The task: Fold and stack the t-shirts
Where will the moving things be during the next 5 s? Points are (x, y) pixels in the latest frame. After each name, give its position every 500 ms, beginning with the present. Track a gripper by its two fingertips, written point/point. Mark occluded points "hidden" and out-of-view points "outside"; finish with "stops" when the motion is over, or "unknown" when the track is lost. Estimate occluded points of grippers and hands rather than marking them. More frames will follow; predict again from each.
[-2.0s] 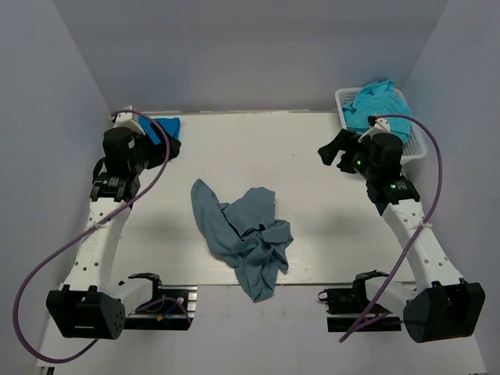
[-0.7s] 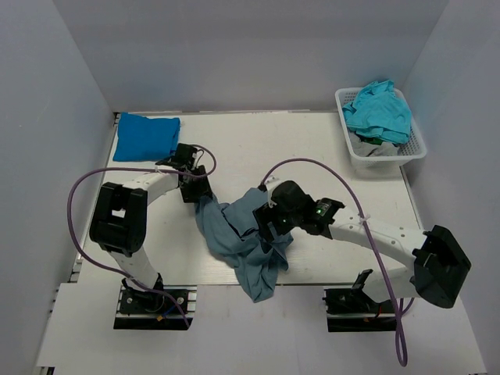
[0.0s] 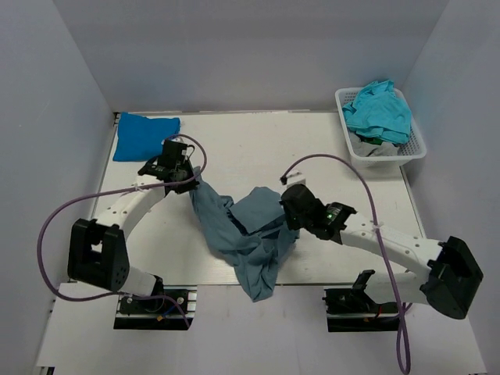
grey-blue t-shirt: (245, 232) (245, 186) (252, 147) (262, 186) (263, 192) stops
robot's left gripper: (195, 186)/(195, 186) (159, 127)/(159, 127) (113, 115)/(113, 115) (160, 139)/(160, 139) (178, 173)/(198, 162) (178, 155)/(203, 147) (254, 166)/(279, 168) (262, 192)/(285, 197) (268, 197)/(281, 199) (269, 194)/(269, 194) (252, 195)/(252, 195)
robot's right gripper: (290, 215)/(290, 215) (336, 142)/(336, 142) (413, 94)/(413, 94) (354, 120)/(354, 120) (313, 153)/(337, 154) (318, 142)/(344, 144) (327, 170)/(351, 178) (338, 174)/(360, 186) (338, 172)/(360, 184) (338, 174)/(360, 185) (326, 183)/(346, 192)

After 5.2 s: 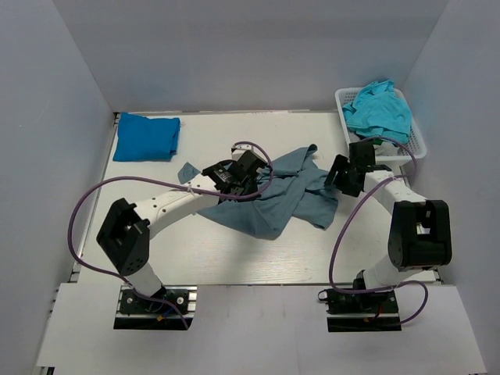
grey-blue t-shirt: (264, 193) (270, 176) (276, 159) (282, 142) (277, 170) (271, 202) (265, 217) (259, 217) stops
robot's left gripper: (253, 195)/(253, 195) (244, 184)/(244, 184) (201, 120)/(201, 120) (147, 89)/(147, 89) (73, 111)/(73, 111) (162, 97)/(162, 97) (181, 135)/(189, 132) (176, 128)/(199, 119) (187, 172)/(211, 165) (186, 189)/(210, 181) (188, 191)/(211, 183)
robot's right gripper: (327, 183)/(342, 190) (339, 168)/(339, 168) (370, 112)/(370, 112) (458, 56)/(458, 56) outside (376, 55)/(376, 55) (300, 118)/(301, 117) (290, 125)/(311, 121) (324, 163)/(347, 170) (334, 179)/(347, 188) (337, 185)/(340, 187)

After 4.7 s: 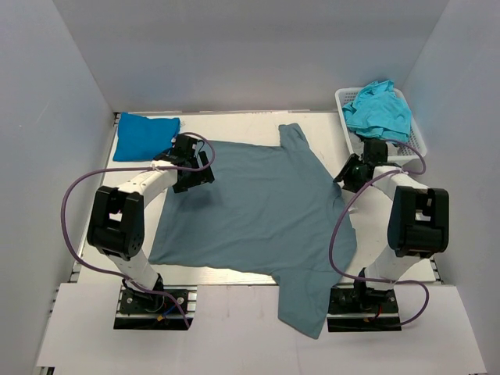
grey-blue t-shirt: (259, 217) (259, 217) (252, 218) (248, 219) (248, 219) (248, 219) (249, 217) (255, 214) (256, 214) (258, 210) (261, 203)
robot's left gripper: (187, 188)/(211, 180) (188, 191)/(211, 183) (188, 192)/(211, 184) (188, 195)/(211, 187) (187, 195)/(210, 187) (187, 195)/(210, 187) (182, 195)/(205, 187) (180, 193)/(203, 186) (183, 189)/(206, 182) (192, 146)/(215, 139) (194, 150)/(216, 144)
robot's right gripper: (334, 180)/(343, 186) (337, 186)/(337, 186) (296, 187)/(296, 187) (257, 199)/(279, 199) (269, 195)/(292, 192) (276, 203)/(281, 201) (310, 190)/(310, 190) (341, 173)/(354, 174) (313, 173)/(336, 177) (291, 158)/(312, 158) (294, 140)/(314, 143)

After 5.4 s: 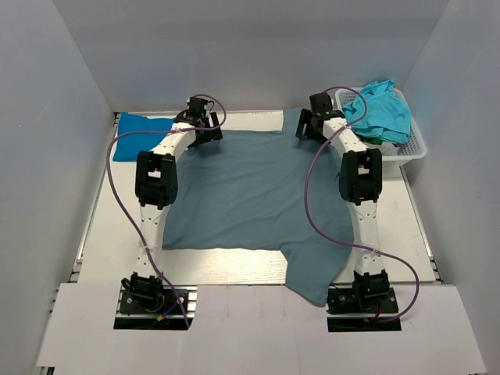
robot's left gripper: (197, 143)/(218, 138) (186, 138)/(210, 131) (160, 225)/(182, 208) (155, 253)/(174, 233) (159, 246)/(173, 228) (163, 252)/(175, 237) (172, 246)/(172, 245) (172, 242)/(172, 242) (159, 257)/(175, 236) (165, 249)/(174, 237) (170, 243)/(170, 243)
robot's right gripper: (301, 135)/(321, 140) (304, 127)/(327, 128) (296, 224)/(320, 220) (296, 283)/(319, 273) (303, 294)/(321, 285) (308, 296)/(319, 290) (313, 293)/(314, 293) (306, 281)/(306, 281) (304, 268)/(304, 268) (305, 266)/(305, 266) (305, 259)/(305, 259)

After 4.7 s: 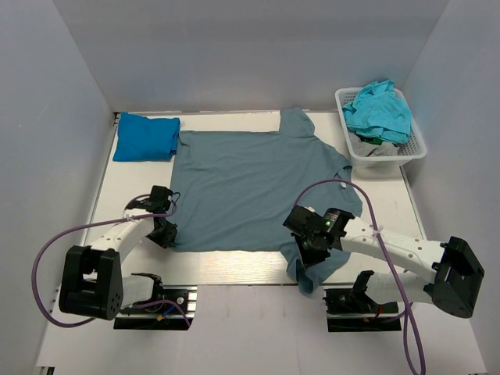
grey-blue t-shirt: (264, 196) (264, 194) (263, 190) (262, 181) (260, 173) (260, 172) (260, 172) (260, 173) (260, 191) (259, 202) (259, 202)
robot's left gripper: (168, 246)/(171, 241) (170, 239)/(170, 239) (174, 222)/(174, 222) (170, 208)/(170, 208) (171, 193)/(171, 193) (160, 184)/(175, 166) (165, 183)/(183, 165) (175, 200)/(194, 185) (164, 241)/(184, 223) (163, 209)/(184, 192) (162, 217)/(184, 200)
robot's right gripper: (306, 264)/(306, 264) (304, 243)/(304, 243) (311, 208)/(311, 208) (314, 177)/(314, 177) (315, 149)/(315, 149) (299, 139)/(322, 136) (316, 179)/(340, 180) (313, 197)/(333, 205) (322, 227)/(343, 239) (308, 198)/(330, 203) (293, 200)/(314, 199)

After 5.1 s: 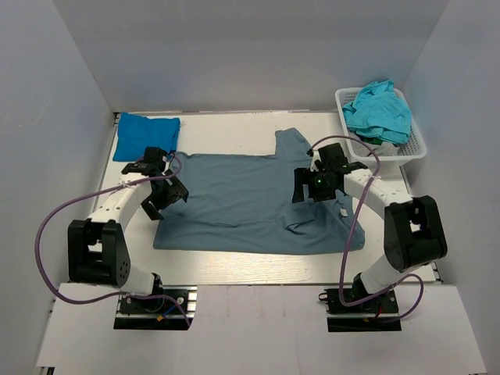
robot's left gripper: (163, 217)/(184, 201) (165, 222)/(186, 206) (165, 222)/(187, 206) (166, 224)/(188, 209) stops
robot's right gripper: (293, 200)/(314, 199) (289, 201)/(309, 200) (292, 207)/(312, 208) (286, 205)/(305, 205) (291, 212)/(310, 213) (295, 213)/(300, 213) (296, 203)/(296, 203) (285, 181)/(285, 181) (267, 188)/(267, 188) (255, 192)/(273, 186) (288, 176)/(310, 177)

